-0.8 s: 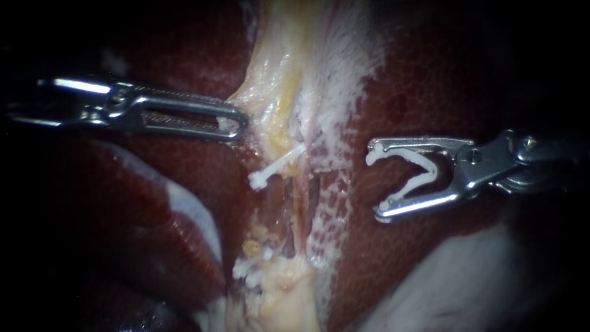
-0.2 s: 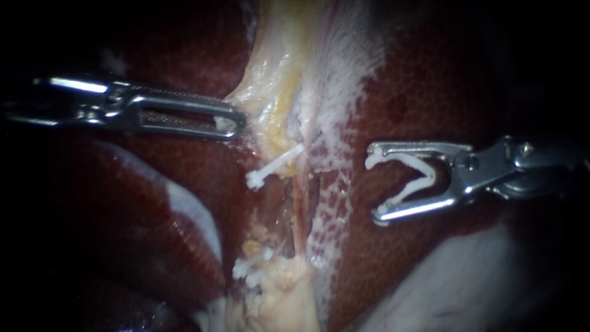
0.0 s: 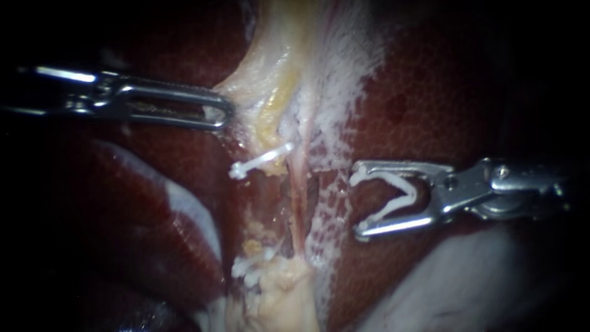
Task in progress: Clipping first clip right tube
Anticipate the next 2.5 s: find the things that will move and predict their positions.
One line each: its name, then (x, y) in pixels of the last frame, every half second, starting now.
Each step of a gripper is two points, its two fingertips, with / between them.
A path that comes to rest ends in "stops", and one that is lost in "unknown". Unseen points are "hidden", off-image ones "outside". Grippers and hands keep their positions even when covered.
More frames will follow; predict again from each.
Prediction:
white V-shaped surgical clip: (384, 198) (351, 214) (320, 217) (296, 231) (293, 250) (297, 252)
pale gallbladder neck tissue: (270, 80) (243, 65) stops
left gripper: (230, 107)/(228, 118) (184, 75)/(182, 87) stops
right gripper: (354, 167)/(357, 234) (322, 186)/(324, 249) (292, 191)/(291, 252) (268, 208)/(268, 267) (263, 231)/(265, 287) (266, 235)/(269, 289)

